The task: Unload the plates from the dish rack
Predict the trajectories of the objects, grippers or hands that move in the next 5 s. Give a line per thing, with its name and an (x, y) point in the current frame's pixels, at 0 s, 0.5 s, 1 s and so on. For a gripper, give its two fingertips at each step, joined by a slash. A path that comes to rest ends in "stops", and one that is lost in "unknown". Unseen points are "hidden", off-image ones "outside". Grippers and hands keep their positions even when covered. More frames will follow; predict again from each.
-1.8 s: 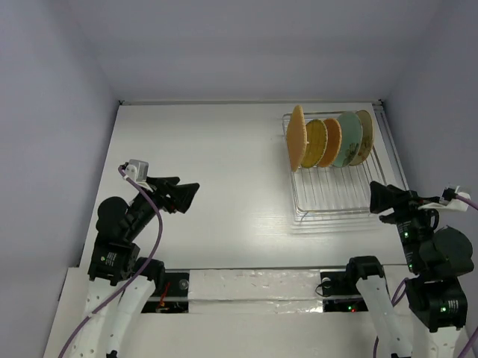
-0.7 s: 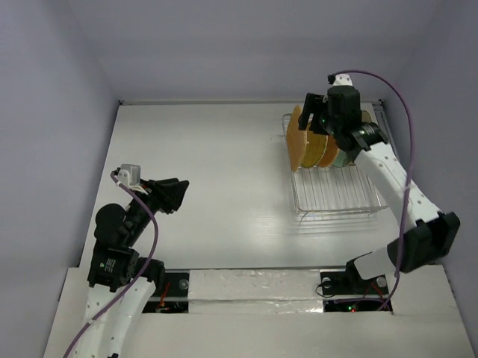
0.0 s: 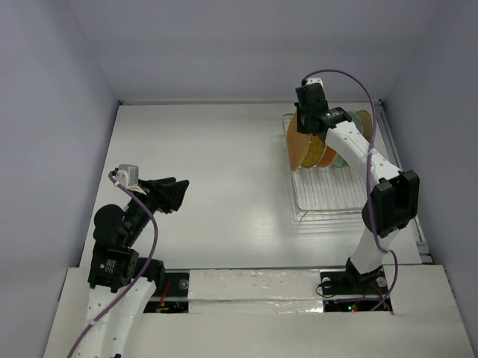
square orange woven plate: (298, 138) (306, 121) (228, 112) (188, 160) (191, 165) stops
round yellow-green woven plate: (312, 143) (312, 143) (312, 143) (312, 143) (312, 143) (312, 143) (312, 143) (312, 143) (300, 128) (287, 113) (217, 138)
left gripper: (189, 181)/(176, 178) (190, 182)/(174, 178) (190, 182)/(168, 178) stops
right gripper: (299, 131)/(304, 132) (308, 115)/(313, 116) (243, 105)/(246, 111) (201, 153)/(205, 155) (196, 155)/(211, 159) (229, 139)/(231, 144) (288, 142)/(297, 146) (315, 145)/(323, 147) (307, 132)/(312, 138) (300, 119)/(302, 129) (232, 139)/(236, 144)

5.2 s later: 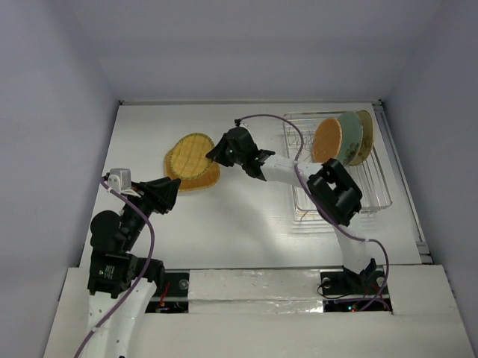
round yellow-green woven plate: (192, 156) (194, 162) (195, 164) stops
round orange woven plate: (326, 142) (326, 142) (326, 142) (326, 142) (326, 142) (329, 140) (321, 126) (274, 111) (242, 132) (210, 152) (191, 164)
right gripper: (206, 156)/(211, 159) (204, 156)/(215, 162) (236, 151)/(241, 156) (286, 141)/(291, 147) (328, 146)/(339, 150) (332, 144)/(338, 147) (326, 133)/(331, 137) (286, 120)/(292, 128) (253, 137)/(262, 143) (220, 154)/(233, 158) (231, 159)/(244, 162)

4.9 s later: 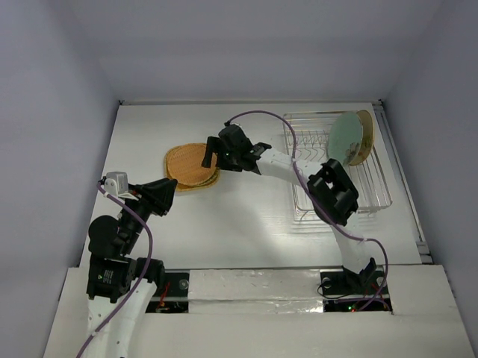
green flower plate: (345, 139) (345, 139) (345, 139) (345, 139) (335, 132) (322, 123) (273, 178) (242, 207) stops
right gripper: (202, 166)/(217, 168) (306, 140)/(314, 145) (343, 142)/(352, 147) (347, 144)/(355, 147) (342, 138)/(348, 143) (336, 130)/(340, 139) (290, 173)/(294, 179) (257, 196)/(262, 199) (255, 200)/(261, 203) (262, 198)/(266, 201) (296, 170)/(302, 177)

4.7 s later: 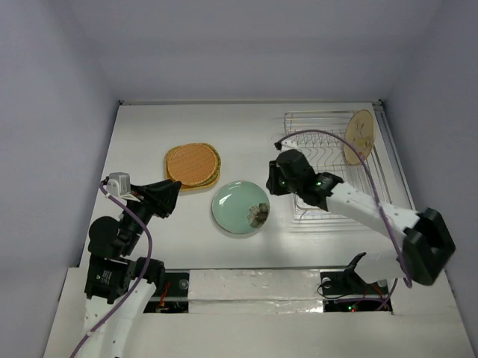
beige bird plate: (358, 138) (358, 138) (359, 138) (359, 137) (340, 132) (315, 126) (268, 162) (245, 193) (242, 201) stops
right gripper: (267, 186)/(272, 194) (314, 159)/(322, 166) (355, 136)/(365, 142) (353, 134)/(360, 141) (344, 134)/(350, 142) (331, 135)/(337, 143) (291, 166)/(298, 171) (267, 190)/(272, 191) (262, 196)/(269, 196) (261, 197)/(275, 196) (266, 188)/(275, 192)

